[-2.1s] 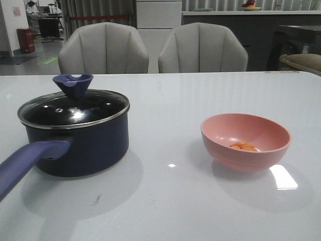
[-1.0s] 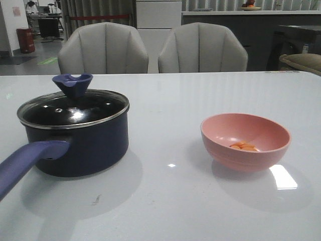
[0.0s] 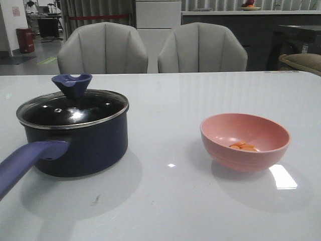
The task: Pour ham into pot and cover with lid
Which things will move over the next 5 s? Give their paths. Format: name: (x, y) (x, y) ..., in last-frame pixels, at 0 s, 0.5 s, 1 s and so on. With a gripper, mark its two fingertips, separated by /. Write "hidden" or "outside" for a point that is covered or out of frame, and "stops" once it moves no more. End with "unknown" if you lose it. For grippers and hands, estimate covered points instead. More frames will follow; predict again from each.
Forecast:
glass lid with blue knob: (74, 104) (74, 104) (74, 104) (74, 104) (74, 104) (74, 104) (67, 101) (40, 87) (14, 73) hidden hidden
left gripper: outside outside outside (35, 55)/(83, 53) (42, 68)/(88, 67) (50, 83)/(95, 83) (49, 89)/(90, 89) (24, 72)/(56, 74) (0, 56)/(23, 59) outside outside

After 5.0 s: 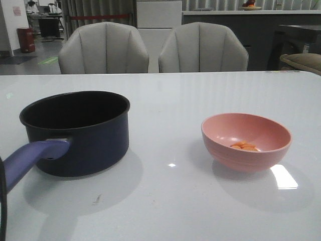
right gripper: outside outside outside outside outside outside outside outside outside (289, 116)/(315, 120) (270, 135)/(293, 138)

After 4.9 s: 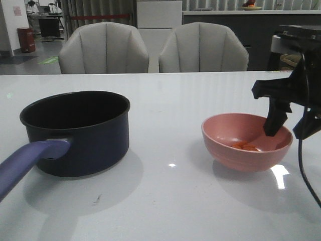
pink bowl: (246, 142) (231, 123) (157, 70) (82, 38) (72, 47) (62, 56) (62, 54) (83, 30) (150, 39) (225, 83) (253, 124)
ham slices: (244, 148) (231, 130) (160, 82) (85, 63) (80, 76) (75, 89) hidden hidden hidden hidden hidden
right gripper: (269, 134)/(298, 137) (257, 124)/(268, 127) (184, 66)/(196, 69) (111, 34)/(124, 38) (95, 60)/(106, 64) (79, 85)/(88, 89) (82, 84)/(91, 87) (115, 24)/(127, 27) (174, 35)/(188, 40) (245, 79)/(257, 82) (275, 122)/(286, 123)

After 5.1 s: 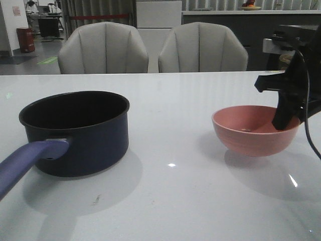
right gripper: (278, 128)/(289, 129) (279, 108)/(300, 106) (282, 70)/(305, 70) outside outside outside outside outside outside outside outside

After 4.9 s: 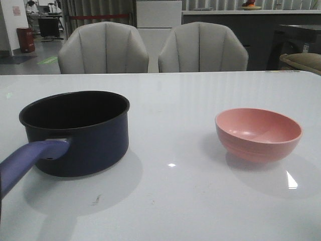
glass lid with blue knob: hidden hidden hidden hidden (7, 101) (40, 83) (68, 94) (68, 96) (70, 105) stops
left gripper: outside outside outside outside outside (15, 69)/(54, 72) (45, 78)/(84, 83) (47, 80)/(85, 86) (52, 90)/(89, 96) outside outside

